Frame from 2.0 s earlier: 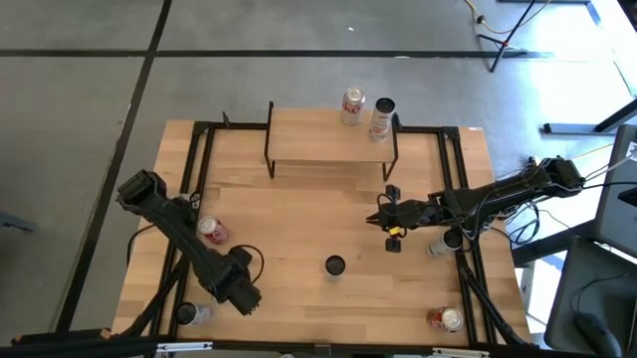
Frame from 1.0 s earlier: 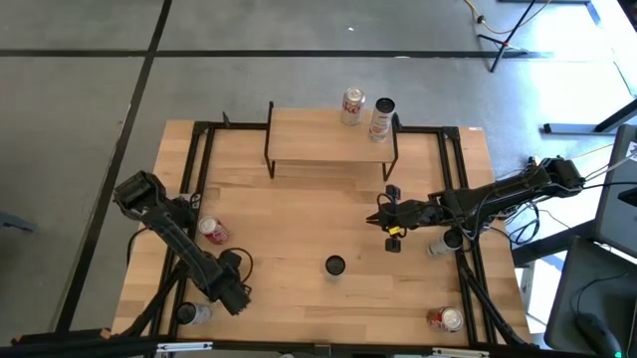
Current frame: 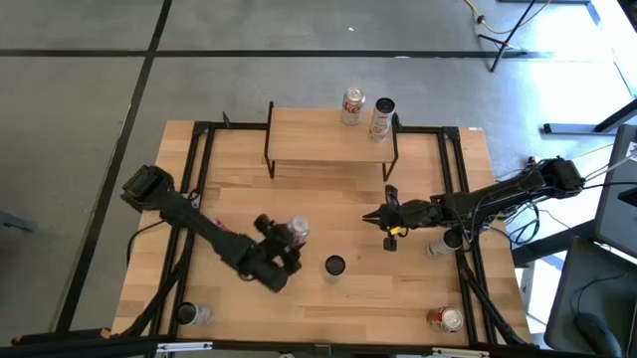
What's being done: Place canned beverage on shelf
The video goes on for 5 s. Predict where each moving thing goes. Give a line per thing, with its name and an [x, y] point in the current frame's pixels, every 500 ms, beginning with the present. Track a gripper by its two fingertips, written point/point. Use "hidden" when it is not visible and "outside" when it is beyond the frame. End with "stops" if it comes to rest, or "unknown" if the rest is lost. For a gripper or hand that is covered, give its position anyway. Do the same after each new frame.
silver Diet Coke can: [295, 232] [317, 213] [322, 218] [325, 222] [325, 222] [327, 222] [327, 220] [327, 220] [328, 219] [336, 204] [348, 162]
robot's left gripper: [293, 225]/[303, 240] [321, 206]/[329, 221] [332, 210]/[339, 227] [329, 209]/[336, 231] [325, 193]/[331, 217] [330, 203]/[333, 226] [329, 196]/[333, 219] [331, 202]/[333, 226] [332, 204]/[333, 226] [343, 199]/[343, 216] [358, 146]/[358, 165]

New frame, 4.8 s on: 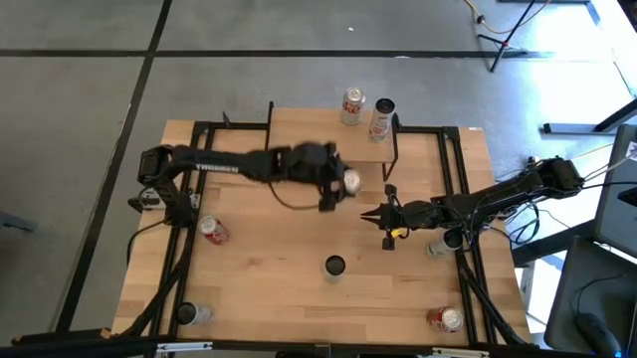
silver Diet Coke can: [348, 184] [346, 129] [349, 130] [351, 131] stops
robot's left gripper: [355, 171]/[355, 190] [352, 117]/[352, 133] [362, 119]/[362, 133] [359, 117]/[360, 134] [360, 109]/[361, 128] [355, 147]/[351, 167] [321, 203]/[319, 225] [270, 230]/[278, 250] [246, 266]/[259, 281] [198, 293]/[217, 303] [177, 305]/[197, 314]
robot's right gripper: [361, 217]/[361, 216] [361, 217]/[361, 216] [362, 216]/[362, 214] [362, 216]/[362, 214] [362, 215]/[362, 214] [361, 215]/[361, 214] [359, 214]/[359, 212] [357, 212]/[357, 211] [354, 211]/[355, 207] [352, 217]/[354, 199] [352, 217]/[354, 199]

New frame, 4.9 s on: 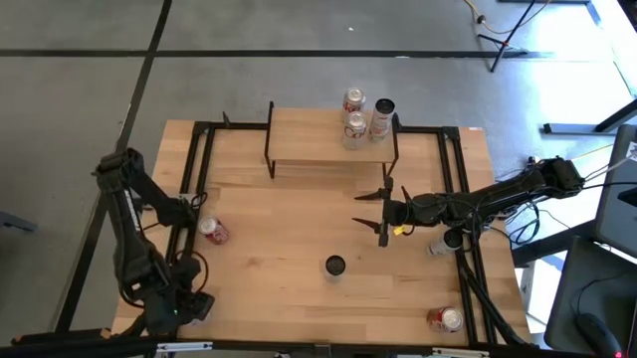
slim white can with black lid: [194, 313] [195, 313] [196, 313] [252, 278] [294, 234] [319, 218] [329, 218] [333, 220] stops
robot's left gripper: [180, 302]/[200, 310] [178, 312]/[198, 322] [187, 311]/[200, 320] [237, 275]/[245, 287] [283, 221]/[286, 236] [312, 209]/[314, 224] [327, 204]/[328, 219] [333, 205]/[334, 220] [338, 210]/[339, 225] stops
robot's right gripper: [352, 217]/[354, 199] [352, 217]/[354, 199] [352, 217]/[354, 199] [355, 216]/[356, 206] [353, 221]/[354, 217] [345, 221]/[345, 220] [344, 222]/[344, 222] [348, 217]/[348, 216] [351, 218]/[351, 214] [350, 224]/[352, 209] [350, 223]/[353, 207]

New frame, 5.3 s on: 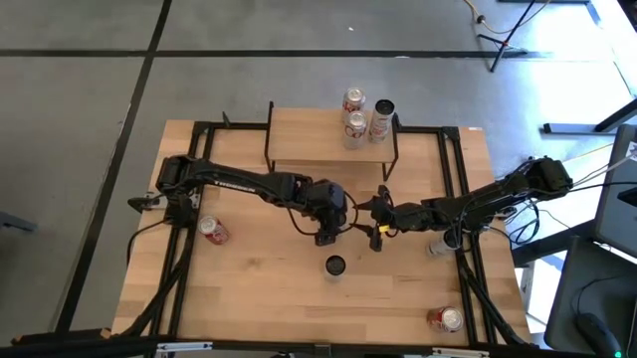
slim white can with black lid: [336, 223] [336, 224] [336, 224] [336, 224] [349, 206] [369, 176] [384, 147] [382, 137] [379, 134] stops
robot's left gripper: [338, 210]/[340, 230] [318, 213]/[320, 235] [302, 204]/[303, 226] [305, 200]/[304, 223] [306, 198]/[305, 221] [305, 204]/[303, 228] stops
robot's right gripper: [350, 223]/[353, 208] [348, 221]/[351, 206] [334, 220]/[340, 198] [329, 229]/[336, 206] [332, 221]/[336, 207] [358, 183]/[364, 168] [379, 143]/[386, 129] [378, 130]/[385, 118] [375, 129]/[381, 117] [374, 130]/[384, 114] [385, 125]/[396, 108]

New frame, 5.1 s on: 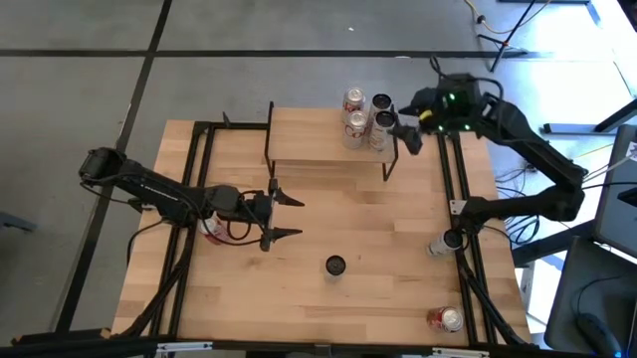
slim white can with black lid: [334, 268] [334, 268] [334, 268] [334, 268] [334, 268] [334, 268] [335, 270] [327, 230] [329, 159] [325, 117] [329, 111]
robot's left gripper: [305, 206]/[303, 230] [305, 213]/[302, 236] [316, 243]/[317, 266] [336, 259]/[344, 283] [337, 254]/[347, 276] [337, 252]/[348, 274] [340, 257]/[346, 273] [337, 214]/[342, 232] [337, 145]/[342, 161] [329, 99]/[334, 112] [333, 93]/[337, 105]
robot's right gripper: [387, 132]/[397, 114] [373, 218]/[370, 194] [371, 268]/[362, 243] [361, 272]/[357, 247] [367, 279]/[365, 254] [367, 278]/[365, 253] [367, 278]/[365, 253] [361, 264]/[360, 239] [353, 242]/[355, 218] [350, 218]/[354, 196] [350, 201]/[355, 180]

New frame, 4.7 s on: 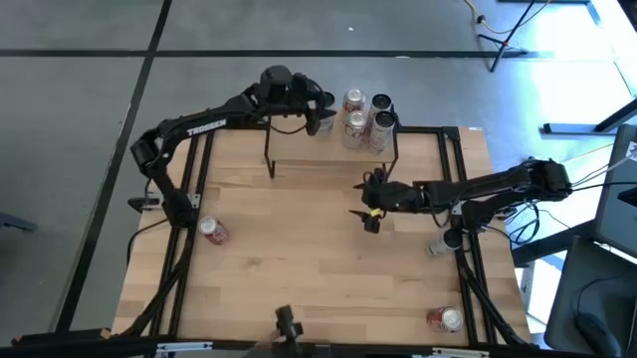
robot's left gripper: [329, 97]/[334, 109] [335, 93]/[340, 105] [337, 97]/[342, 111] [335, 88]/[343, 104] [328, 96]/[332, 118] [309, 173]/[305, 195] [302, 219]/[295, 241] [303, 234]/[296, 257] [303, 242]/[295, 265] stops
robot's right gripper: [349, 209]/[354, 188] [350, 199]/[356, 179] [350, 202]/[355, 181] [350, 202]/[355, 181] [349, 202]/[354, 182] [356, 220]/[360, 197] [408, 223]/[420, 203] [431, 237]/[446, 219] [441, 242]/[456, 226] [440, 250]/[455, 234] [439, 255]/[449, 244]

